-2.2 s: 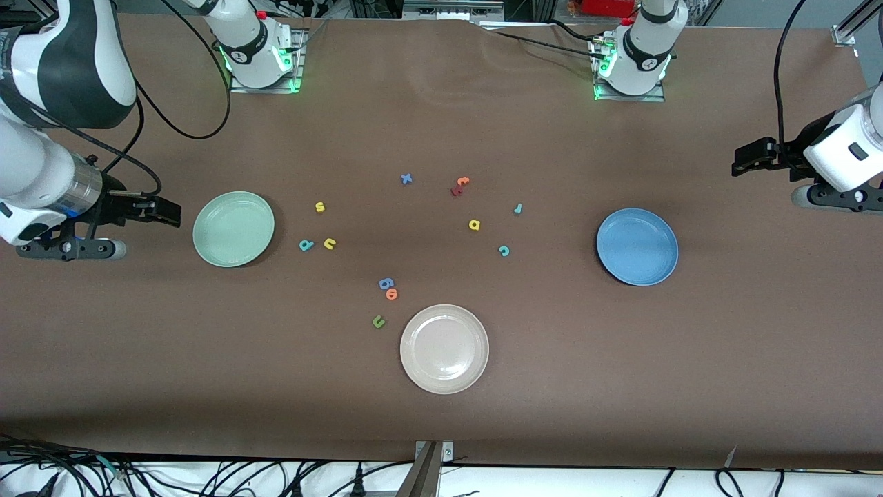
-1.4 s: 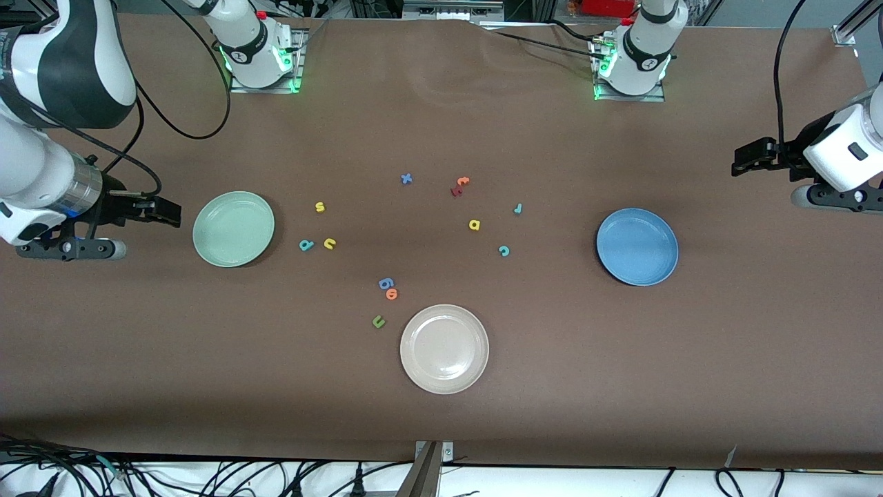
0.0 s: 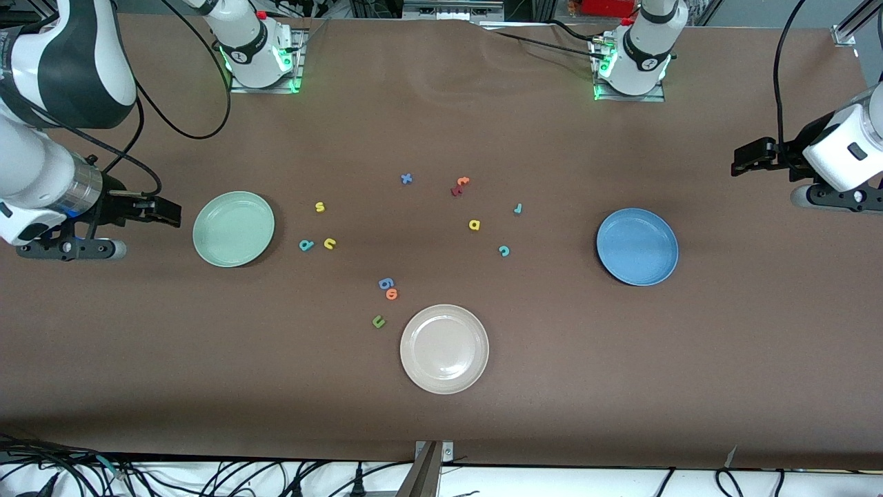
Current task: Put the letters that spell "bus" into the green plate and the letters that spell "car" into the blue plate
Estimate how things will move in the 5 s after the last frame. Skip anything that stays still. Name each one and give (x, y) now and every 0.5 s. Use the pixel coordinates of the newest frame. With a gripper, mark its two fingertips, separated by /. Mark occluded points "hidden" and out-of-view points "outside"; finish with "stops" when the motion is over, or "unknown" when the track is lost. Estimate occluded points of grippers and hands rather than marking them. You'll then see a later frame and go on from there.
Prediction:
robot's left gripper: (733, 170)/(787, 175) (733, 170)/(787, 175) (733, 170)/(787, 175) (733, 170)/(786, 175) (732, 170)/(786, 175) (732, 170)/(786, 175) (732, 170)/(785, 175) (732, 170)/(785, 175) (724, 171)/(777, 177) (656, 184)/(705, 189) (586, 202)/(630, 203)
robot's right gripper: (127, 222)/(177, 223) (127, 222)/(177, 222) (127, 221)/(177, 222) (127, 221)/(177, 222) (128, 222)/(179, 222) (129, 222)/(179, 223) (129, 223)/(179, 223) (129, 223)/(179, 223) (129, 223)/(179, 223) (146, 220)/(195, 223) (208, 216)/(252, 221)

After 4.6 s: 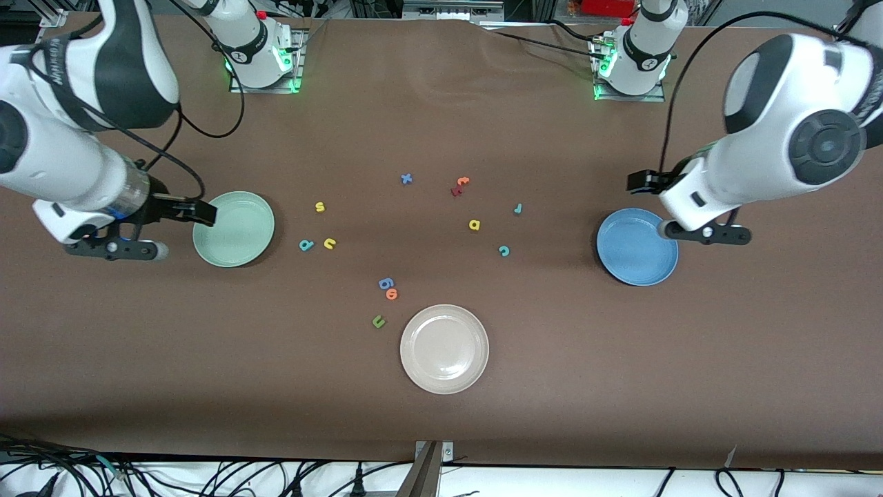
robot's left gripper: (636, 188)/(684, 192) (566, 207)/(610, 207) (524, 220)/(563, 217) (506, 213)/(542, 210) (503, 208)/(537, 205) (504, 209)/(536, 206) (506, 209)/(533, 207) (509, 209)/(529, 208) (509, 208)/(526, 207) stops
robot's right gripper: (161, 218)/(210, 222) (221, 216)/(263, 221) (275, 202)/(313, 207) (293, 207)/(327, 205) (297, 211)/(329, 206) (309, 209)/(336, 203) (313, 209)/(335, 204) (313, 209)/(333, 204) (312, 210)/(327, 206) (316, 210)/(324, 208) (310, 211)/(318, 210)

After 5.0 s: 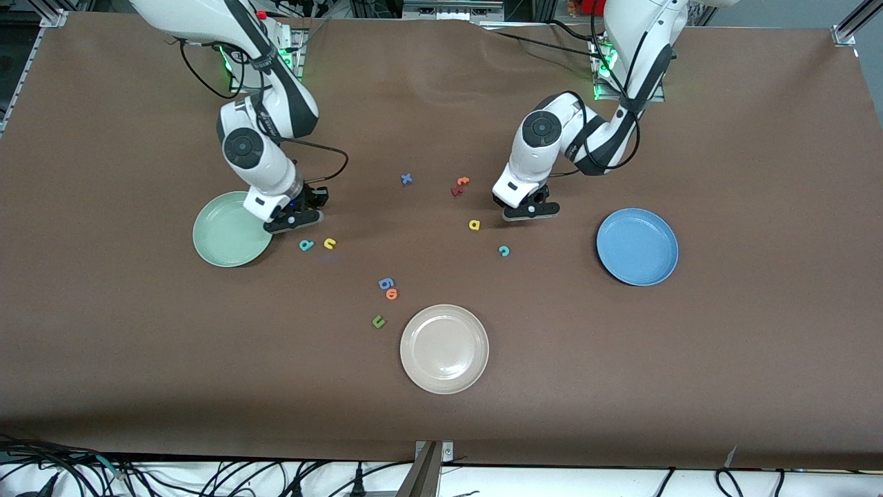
robot's left gripper: (510, 209)/(519, 208) (512, 208)/(517, 208) (512, 208)/(517, 208) (512, 208)/(517, 208) (524, 212)/(529, 211) (565, 224)/(571, 224) (614, 241)/(619, 241) (619, 244)/(625, 244) (623, 239)/(628, 240) (617, 238)/(641, 243) (565, 239)/(602, 242)
robot's right gripper: (308, 211)/(316, 210) (255, 218)/(264, 217) (218, 224)/(227, 223) (208, 232)/(228, 229) (224, 235)/(261, 233) (265, 228)/(298, 236) (280, 224)/(310, 241) (290, 229)/(311, 245) (295, 234)/(313, 248) (297, 238)/(314, 252) (300, 240)/(313, 251)

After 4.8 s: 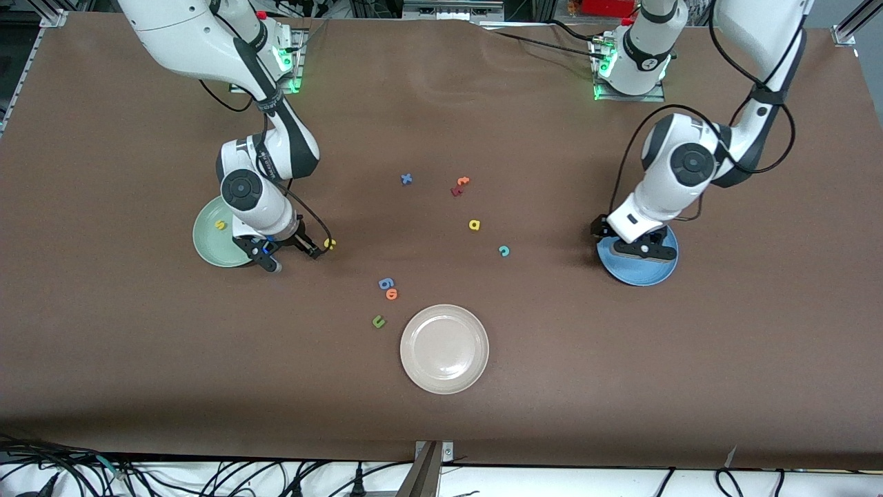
robot's left gripper: (597, 239)/(634, 245) (533, 241)/(568, 240) (497, 252)/(530, 242) (490, 250)/(522, 239) (487, 247)/(516, 237) (492, 247)/(513, 240) (494, 247)/(512, 241) stops
robot's right gripper: (298, 238)/(315, 252) (303, 243)/(310, 249) (288, 237)/(296, 244) (248, 229)/(258, 234) (233, 216)/(243, 219) (224, 219)/(249, 226) (253, 222)/(288, 234) (300, 226)/(333, 239) (313, 228)/(344, 242) (315, 233)/(342, 246) (319, 234)/(340, 244)

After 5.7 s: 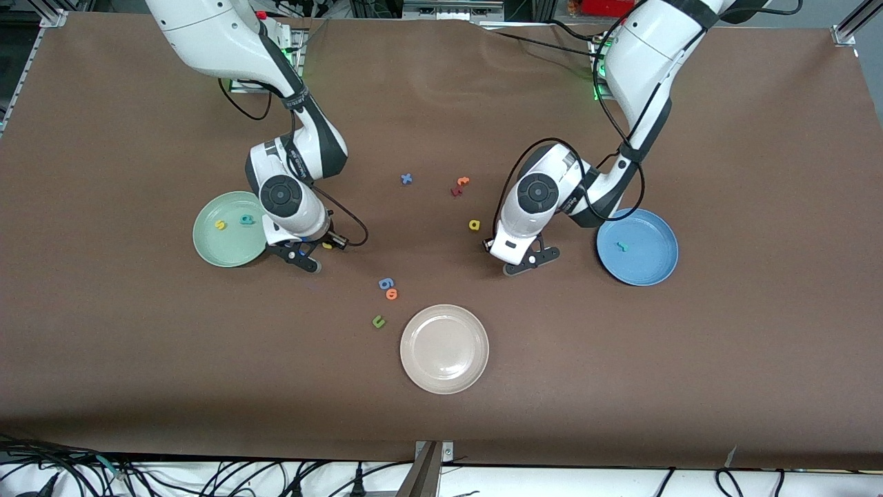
yellow letter u: (330, 243) hidden hidden hidden hidden (236, 213) stops
robot's left gripper: (500, 248)/(508, 245) (520, 244)/(529, 241) (563, 250)/(572, 249) (602, 247)/(612, 247) (612, 240)/(621, 241) (624, 238)/(635, 240) (607, 236)/(643, 240) (533, 222)/(570, 223) (475, 222)/(511, 220) (461, 232)/(495, 229) (460, 229)/(490, 227)
robot's right gripper: (326, 238)/(334, 242) (303, 229)/(311, 234) (239, 208)/(249, 212) (214, 207)/(224, 209) (212, 204)/(231, 209) (179, 202)/(219, 212) (137, 209)/(186, 216) (136, 205)/(188, 206) (122, 220)/(171, 219) (112, 223)/(162, 220) (109, 217)/(160, 215)

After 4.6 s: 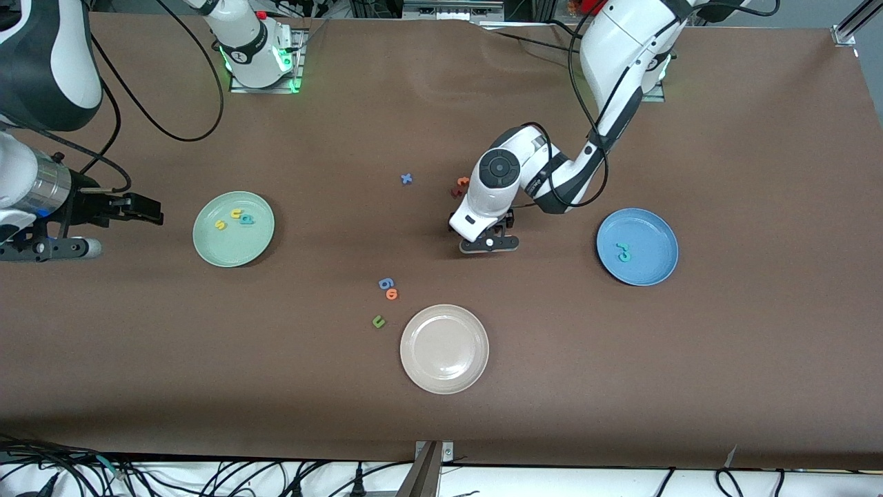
robot's left gripper: (460, 231)/(494, 229) (461, 228)/(489, 226) (464, 227)/(485, 226) (468, 227)/(482, 226) (469, 226)/(480, 225) (484, 230)/(495, 229) (548, 246)/(560, 245) (594, 250)/(606, 252) (621, 249)/(632, 251) (621, 246)/(632, 248) (622, 238)/(654, 244)

